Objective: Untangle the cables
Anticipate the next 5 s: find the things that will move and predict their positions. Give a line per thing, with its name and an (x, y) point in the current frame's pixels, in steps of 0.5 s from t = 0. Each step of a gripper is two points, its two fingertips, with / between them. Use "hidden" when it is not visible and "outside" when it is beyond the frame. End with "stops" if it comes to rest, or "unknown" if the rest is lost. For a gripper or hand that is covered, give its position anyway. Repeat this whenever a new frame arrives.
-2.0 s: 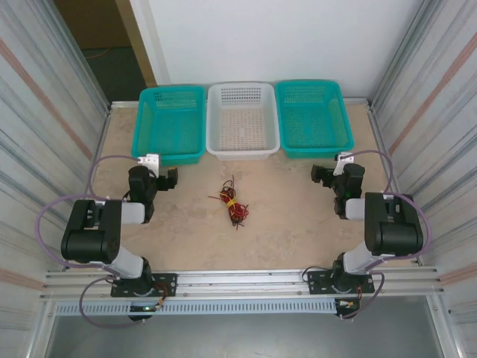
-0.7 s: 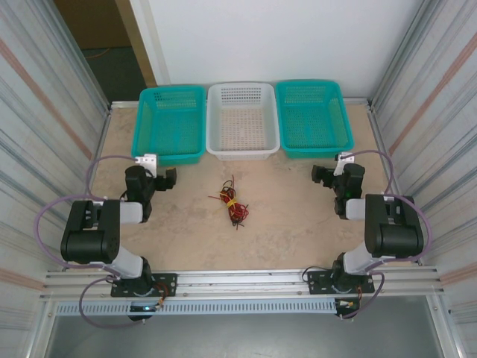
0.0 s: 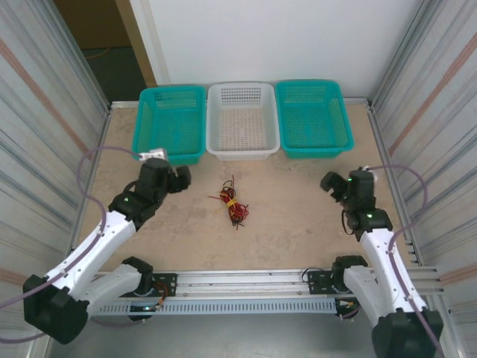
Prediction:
red and black cable bundle: (233, 204) (233, 204) (233, 204) (233, 205) (230, 204) (224, 190) (219, 190) (215, 192) (212, 195) (207, 201) (204, 206)
yellow cable: (230, 201) (230, 201) (230, 201) (230, 201) (228, 202) (223, 186) (218, 185) (212, 187) (209, 189) (202, 194) (198, 198)
yellow cable: (230, 199) (230, 199) (230, 199) (230, 200) (227, 199) (221, 183) (216, 183) (211, 184) (208, 186) (201, 192) (197, 196)
robot's left gripper: (159, 175)/(184, 170) (181, 200)/(204, 193) (181, 198)/(204, 190) (186, 199)/(207, 190) (190, 198)/(210, 189) (200, 185)/(215, 173) (208, 184)/(219, 170) (213, 181)/(218, 171) (215, 179)/(217, 175) (203, 182)/(206, 178) (196, 196)/(199, 192)
robot's right gripper: (329, 178)/(351, 194) (253, 205)/(276, 203) (230, 207)/(249, 203) (229, 212)/(242, 209) (234, 208)/(235, 208) (228, 193)/(229, 193) (224, 193)/(224, 194) (219, 195)/(220, 196) (217, 195)/(222, 195) (237, 173)/(257, 171) (198, 203)/(214, 191)

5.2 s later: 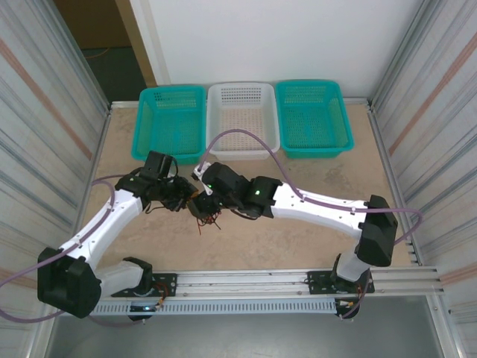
red and black cable bundle: (203, 208) (203, 208) (203, 209) (202, 209) (201, 211) (199, 212) (201, 210) (207, 203) (211, 197) (213, 195) (215, 189)
yellow cable: (198, 199) (196, 200) (195, 202) (194, 203) (192, 206) (189, 209) (193, 205) (201, 195) (207, 189) (209, 186) (213, 180)
yellow cable: (196, 198) (195, 199) (194, 200) (193, 202) (191, 205) (189, 207) (193, 204) (200, 195) (205, 188) (207, 185) (209, 179)
robot's left gripper: (195, 199)/(198, 194) (194, 200)/(197, 196) (194, 200)/(197, 196) (194, 201)/(197, 197) (189, 205)/(192, 200) (189, 205)/(192, 201) (188, 206)/(191, 202) (202, 187)/(204, 184) (208, 180)/(210, 177) (210, 178)/(212, 175) (216, 170)/(217, 168)
robot's right gripper: (192, 204)/(207, 192) (186, 206)/(197, 197) (189, 204)/(192, 201) (195, 197)/(196, 197) (185, 206)/(195, 198) (182, 206)/(191, 199) (192, 195)/(192, 195) (222, 176)/(223, 176) (216, 175)/(232, 171) (224, 175)/(226, 175) (233, 166)/(233, 166)

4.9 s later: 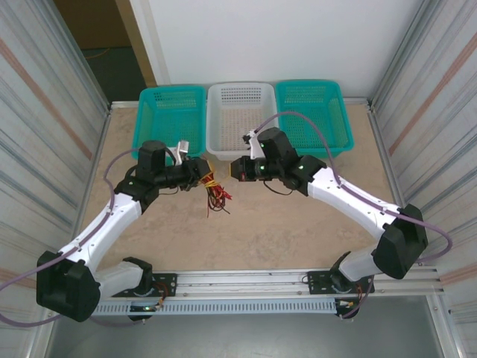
red and black cable bundle: (215, 192) (215, 179) (215, 166) (215, 153) (231, 177) (242, 171) (228, 134) (212, 149) (200, 164) (204, 182) (208, 201)
yellow cable: (212, 182) (216, 174) (219, 165) (222, 157) (238, 167) (240, 160) (226, 143) (240, 149) (259, 152) (295, 145) (332, 138)
yellow cable: (209, 182) (209, 170) (208, 157) (207, 145) (223, 166) (234, 157) (216, 124) (200, 140) (188, 157) (195, 177) (202, 196)
robot's left gripper: (213, 172)/(215, 170) (233, 154)/(233, 153) (220, 130)/(222, 129) (204, 132)/(207, 130) (225, 156)/(227, 156) (239, 149)/(239, 148) (215, 111)/(217, 110) (177, 113)/(180, 111) (177, 147)/(179, 146) (165, 170)/(167, 168) (172, 188)/(175, 185)
robot's right gripper: (230, 170)/(230, 170) (231, 161)/(231, 161) (231, 175)/(231, 175) (252, 159)/(253, 160) (273, 138)/(273, 139) (261, 146)/(261, 147) (234, 186)/(235, 186) (278, 155)/(279, 155) (348, 138)/(349, 138) (374, 135)/(374, 136) (398, 112)/(398, 112)

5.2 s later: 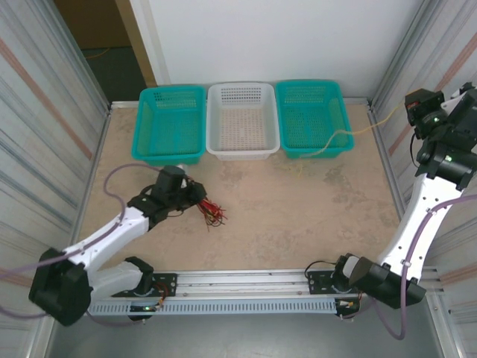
red and black cable bundle: (209, 208) (223, 210) (225, 210) (225, 210) (225, 210) (225, 210) (225, 210) (226, 209) (230, 208) (237, 202) (253, 181)
yellow cable: (347, 136) (344, 98) (333, 93) (318, 104) (316, 119) stops
yellow cable: (205, 204) (221, 203) (224, 201) (224, 201) (224, 201) (224, 201) (224, 201) (225, 202) (229, 201) (236, 192) (257, 170)
robot's left gripper: (201, 192)/(204, 191) (217, 192)/(237, 184) (197, 190)/(217, 183) (195, 192)/(215, 184) (184, 190)/(206, 181) (190, 205)/(206, 197) (187, 210)/(200, 202) (193, 210)/(205, 201) (208, 201)/(220, 192) (221, 201)/(233, 194) (207, 186)/(224, 180)
robot's right gripper: (412, 95)/(412, 95) (423, 64)/(423, 65) (390, 57)/(390, 58) (377, 93)/(381, 103) (382, 111)/(393, 128) (266, 198)/(283, 200) (214, 189)/(224, 187) (222, 195)/(223, 194) (232, 178)/(232, 178) (240, 161)/(240, 161) (265, 139)/(266, 139)

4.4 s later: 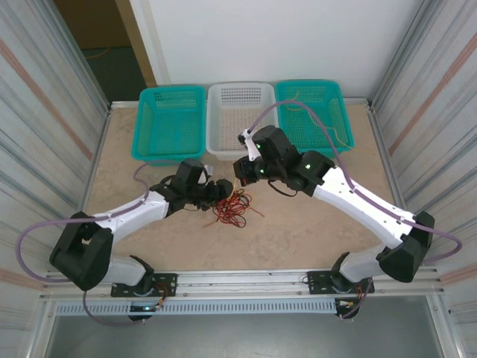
red and black cable bundle: (233, 207) (250, 185) (251, 186) (246, 192) (242, 190) (238, 189) (240, 186) (241, 184) (241, 185) (243, 185) (245, 185)
yellow cable: (232, 197) (253, 175) (254, 174) (245, 178) (240, 174) (234, 170) (235, 163) (237, 158) stops
robot's left gripper: (222, 200)/(234, 193) (207, 192)/(223, 185) (234, 170)/(247, 175) (247, 169)/(255, 174) (246, 164)/(246, 164) (237, 155)/(237, 155) (241, 149)/(241, 149) (245, 146)/(245, 146) (247, 145)/(247, 145) stops
robot's right gripper: (235, 167)/(236, 167) (263, 140)/(264, 140) (259, 144)/(260, 144) (253, 149)/(254, 149) (267, 144)/(280, 148) (273, 165)/(283, 171) (259, 170)/(265, 174) (253, 169)/(260, 174) (253, 169)/(258, 173) (251, 167)/(256, 171) (254, 167)/(255, 168)

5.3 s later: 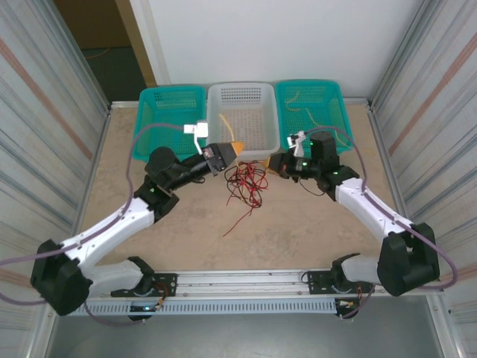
red and black cable bundle: (247, 185) (264, 182) (261, 195) (259, 194) (250, 196) (246, 201) (250, 204) (239, 196) (234, 199) (237, 210) (241, 220)
yellow cable: (239, 156) (228, 177) (236, 183) (248, 183) (248, 181) (244, 185) (247, 183) (314, 153) (342, 136) (341, 112) (340, 89)
robot's left gripper: (243, 145)/(243, 145) (177, 192)/(177, 192) (180, 190)/(197, 177) (249, 178)/(270, 191) (246, 187)/(248, 188) (240, 194)/(242, 195) (248, 192)/(250, 193) (226, 183)/(229, 184) (224, 192)/(226, 193) (234, 183)/(256, 193) (207, 172)/(233, 180)
robot's right gripper: (264, 164)/(265, 164) (297, 158)/(297, 158) (270, 162)/(271, 162) (260, 153)/(260, 153) (275, 157)/(277, 158) (268, 171)/(281, 174) (253, 176)/(261, 176) (326, 146)/(326, 146) (371, 117)/(372, 118) (378, 93)/(378, 94) (382, 75)/(382, 75)

